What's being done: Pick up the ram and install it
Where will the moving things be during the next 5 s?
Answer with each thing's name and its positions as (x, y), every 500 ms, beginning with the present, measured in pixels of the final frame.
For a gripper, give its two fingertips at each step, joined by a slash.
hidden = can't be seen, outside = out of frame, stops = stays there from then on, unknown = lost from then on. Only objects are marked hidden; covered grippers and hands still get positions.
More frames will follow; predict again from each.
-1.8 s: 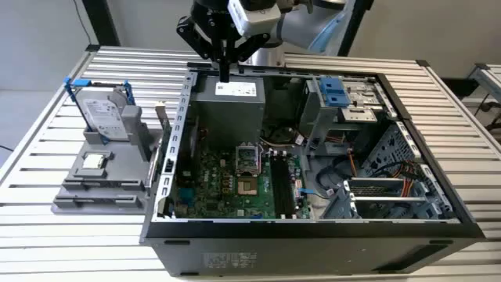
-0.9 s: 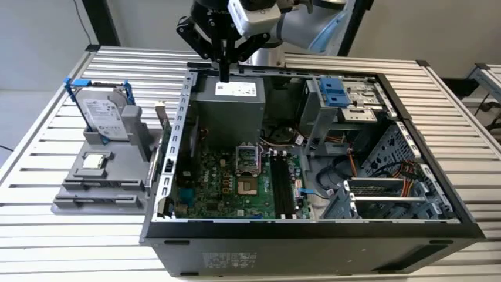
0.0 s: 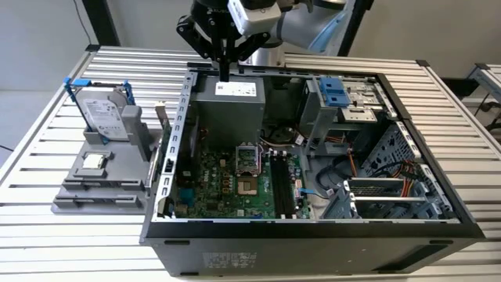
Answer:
gripper: (225, 78)/(225, 78) (222, 78)/(222, 78) (214, 77)/(214, 77) (204, 77)/(204, 77) (192, 77)/(192, 77) (182, 76)/(182, 76) (172, 76)/(172, 76) (160, 76)/(160, 76) (148, 75)/(148, 75) (135, 75)/(135, 75) (123, 75)/(123, 75)

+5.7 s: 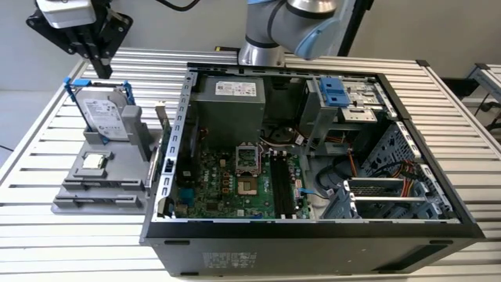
gripper: (105, 74)/(105, 74) (92, 74)/(92, 74) (83, 73)/(83, 73) (79, 78)/(79, 78) (73, 88)/(73, 88) (65, 98)/(65, 98) (58, 110)/(58, 110) (51, 119)/(51, 119) stops

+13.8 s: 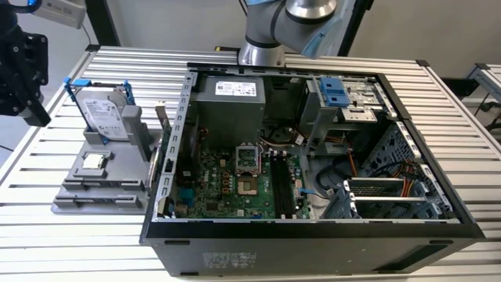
gripper: (40, 121)/(40, 121) (39, 121)/(39, 121) (39, 122)/(39, 122) (39, 122)/(39, 122) (45, 92)/(20, 141) (45, 92)/(20, 141) (48, 94)/(20, 143) (54, 99)/(24, 148) (58, 103)/(29, 151) (63, 106)/(35, 154) (66, 110)/(40, 158)

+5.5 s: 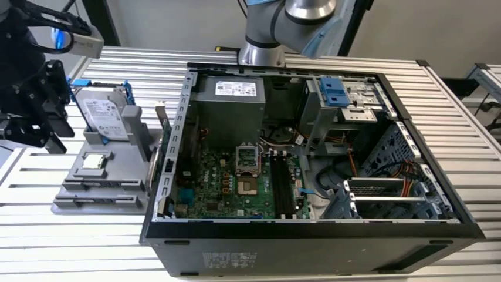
gripper: (69, 115)/(44, 162) (72, 119)/(48, 166) (75, 123)/(51, 170) (77, 128)/(55, 174) (80, 131)/(59, 178) (83, 135)/(62, 181) (85, 139)/(64, 185) (87, 143)/(67, 188) (89, 146)/(69, 191) (91, 150)/(72, 195) (92, 153)/(74, 198)

